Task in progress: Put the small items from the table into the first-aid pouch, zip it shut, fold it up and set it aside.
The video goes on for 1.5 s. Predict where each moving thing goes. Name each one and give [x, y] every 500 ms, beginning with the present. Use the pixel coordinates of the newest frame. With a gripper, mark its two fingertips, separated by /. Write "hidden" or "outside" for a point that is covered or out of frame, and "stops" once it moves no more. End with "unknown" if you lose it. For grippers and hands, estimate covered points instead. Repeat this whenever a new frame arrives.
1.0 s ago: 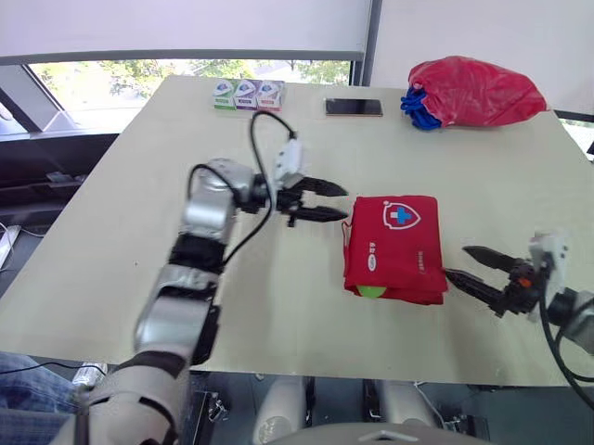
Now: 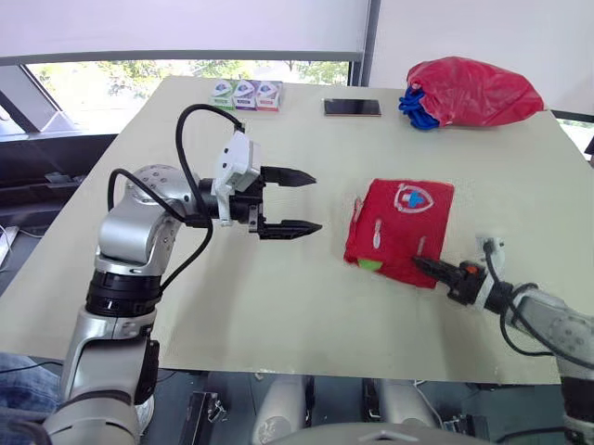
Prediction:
red first-aid pouch: [400, 232] [477, 154] [474, 170] [474, 170]
left gripper: [316, 181]/[322, 226] [320, 156]/[335, 197] [320, 156]/[336, 196] [280, 188]/[301, 220]
right gripper: [412, 259]/[415, 264] [463, 169]/[460, 174] [441, 183]/[436, 188] [473, 225]/[441, 235]

